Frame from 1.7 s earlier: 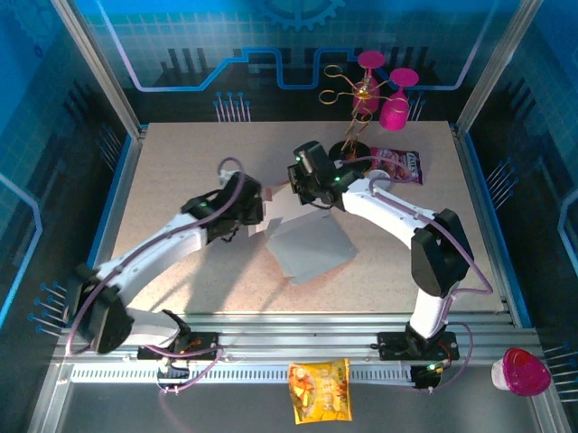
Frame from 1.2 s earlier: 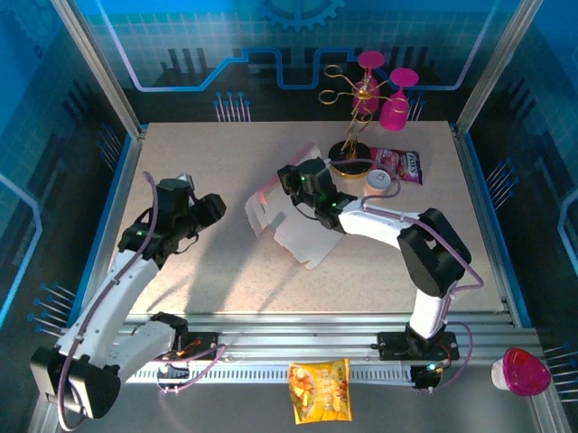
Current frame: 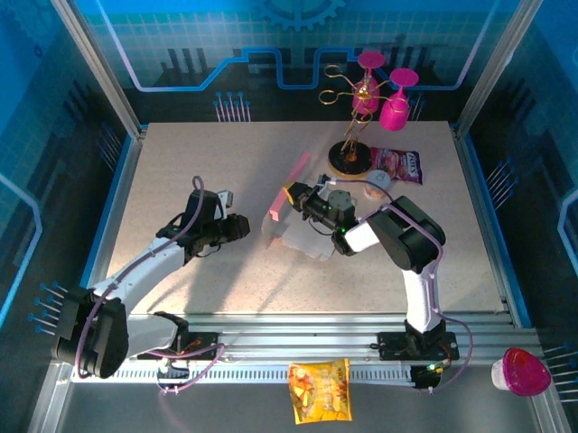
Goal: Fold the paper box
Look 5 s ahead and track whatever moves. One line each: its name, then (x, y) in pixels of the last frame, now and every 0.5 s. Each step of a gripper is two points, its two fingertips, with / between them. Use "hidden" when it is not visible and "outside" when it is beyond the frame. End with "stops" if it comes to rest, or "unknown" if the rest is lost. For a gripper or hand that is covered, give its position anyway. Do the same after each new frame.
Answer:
pink and white paper box: (310, 207) (311, 206) (313, 206) (314, 206) (316, 205) (320, 202) (324, 200) (327, 199) (331, 196) (330, 194) (305, 199)
robot's left gripper: (242, 227)/(248, 226) (251, 234)/(258, 234) (262, 230)/(270, 231) (270, 226)/(280, 229) (276, 224)/(287, 228) (280, 218)/(293, 222) (281, 212)/(292, 215) (281, 209)/(292, 212) (281, 205)/(291, 206) (284, 200)/(295, 201) (257, 198)/(270, 198)
robot's right gripper: (285, 187)/(285, 187) (286, 188)/(286, 188) (285, 187)/(285, 187) (285, 186)/(285, 186) (286, 184)/(286, 184) (291, 181)/(291, 181) (299, 177)/(299, 178) (301, 176)/(301, 177) (296, 170)/(296, 170) (302, 168)/(301, 168) (282, 168)/(281, 168)

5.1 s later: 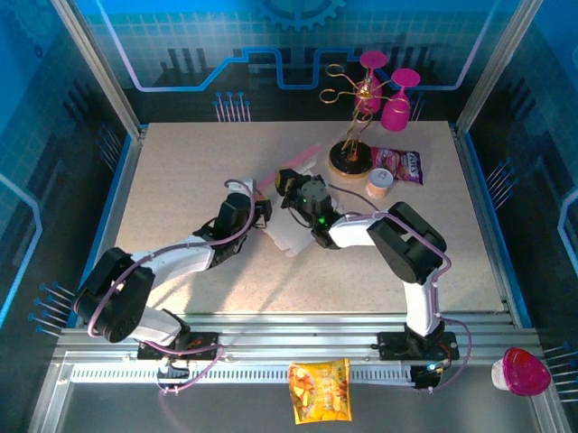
pink and white paper box: (300, 200) (303, 204) (302, 207) (301, 210) (305, 209) (309, 207) (312, 206) (316, 204) (318, 203) (320, 200) (322, 198)
robot's left gripper: (252, 201)/(265, 201) (258, 206)/(269, 207) (260, 205)/(273, 206) (256, 215)/(271, 218) (237, 226)/(245, 225) (252, 223)/(258, 222) (266, 220)/(273, 221) (272, 215)/(281, 217) (275, 211)/(284, 214) (275, 208)/(288, 211) (276, 203)/(286, 205)
robot's right gripper: (278, 171)/(278, 172) (280, 177)/(279, 178) (281, 176)/(281, 176) (276, 178)/(276, 179) (280, 177)/(280, 178) (280, 180)/(280, 181) (281, 180)/(281, 181) (284, 178)/(284, 179) (287, 175)/(287, 176) (289, 174)/(289, 174) (292, 171)/(291, 171)

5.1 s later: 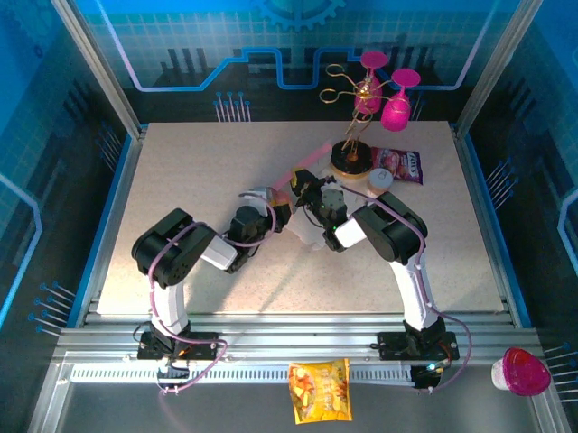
pink and white paper box: (322, 198) (319, 197) (315, 196) (310, 197) (299, 203) (295, 204) (291, 206) (287, 209) (282, 213) (282, 208) (283, 204)
robot's left gripper: (275, 202)/(287, 203) (274, 198)/(286, 199) (274, 197)/(280, 197) (268, 199)/(270, 199) (255, 205)/(262, 205) (252, 202)/(255, 201) (250, 199)/(251, 199) (246, 205)/(246, 205) (238, 211)/(238, 211) (234, 201)/(235, 201) (236, 199)/(237, 199)
robot's right gripper: (292, 171)/(292, 171) (294, 170)/(293, 170) (293, 168)/(293, 168) (285, 170)/(285, 171) (275, 177)/(275, 178) (273, 179)/(273, 179) (273, 180)/(272, 180) (269, 181)/(268, 195) (284, 172)/(286, 189) (319, 155)/(330, 166) (317, 152)/(331, 160)

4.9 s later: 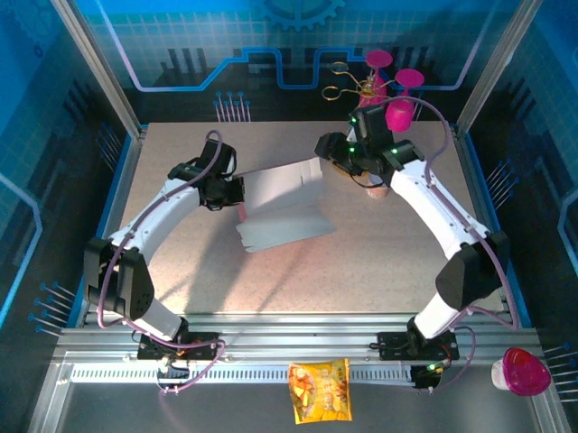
pink and white paper box: (283, 203) (282, 207) (282, 212) (282, 216) (281, 216) (283, 213) (284, 211) (284, 209) (285, 206) stops
robot's right gripper: (319, 150)/(334, 159) (311, 158)/(323, 164) (308, 162)/(319, 167) (304, 167)/(315, 173) (302, 174)/(313, 181) (302, 174)/(305, 178) (304, 163)/(307, 171) (340, 200)/(345, 210) (323, 194)/(327, 200) (320, 197)/(325, 203) (313, 188)/(316, 192)

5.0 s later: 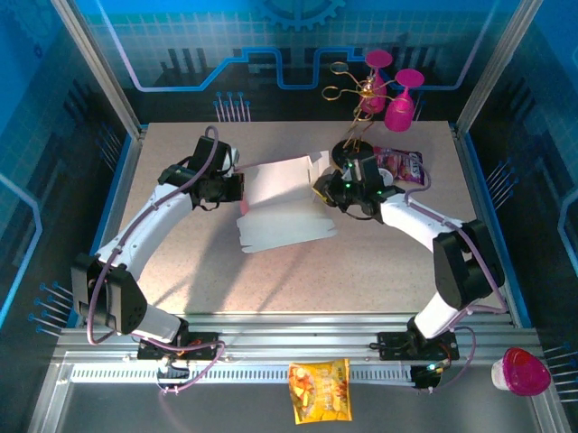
pink and white paper box: (286, 201) (283, 203) (284, 202) (288, 199) (290, 198) stops
robot's left gripper: (239, 191)/(239, 191) (238, 191)/(239, 191) (237, 191)/(238, 191) (240, 189)/(241, 189) (244, 192)/(244, 192) (243, 191)/(243, 191) (243, 192)/(244, 192) (250, 187)/(251, 187) (256, 186)/(256, 186) stops
robot's right gripper: (314, 188)/(316, 192) (302, 195)/(305, 198) (300, 184)/(308, 191) (345, 156)/(354, 159) (330, 177)/(339, 176) (328, 178)/(329, 178) (321, 180)/(327, 178) (359, 141)/(369, 142) (347, 165)/(350, 167) (336, 174)/(338, 175) (325, 174)/(332, 171)

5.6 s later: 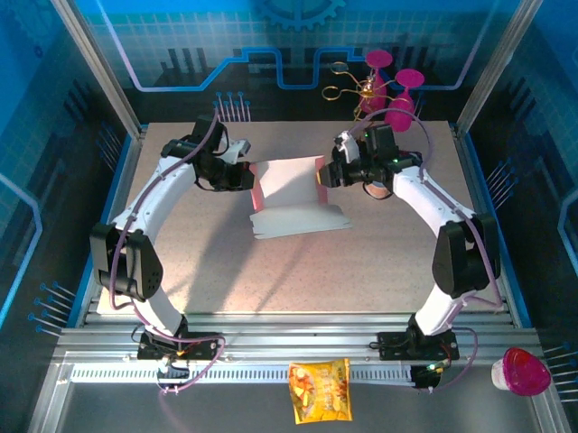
robot's right gripper: (317, 177)/(328, 174) (317, 178)/(324, 176) (320, 176)/(321, 176) (319, 177)/(319, 177) (316, 181)/(320, 180) (320, 177)/(321, 177) (329, 180)/(329, 180) (327, 180)/(328, 180) (325, 186)/(331, 186) (329, 177)/(329, 177) (322, 188)/(323, 187)

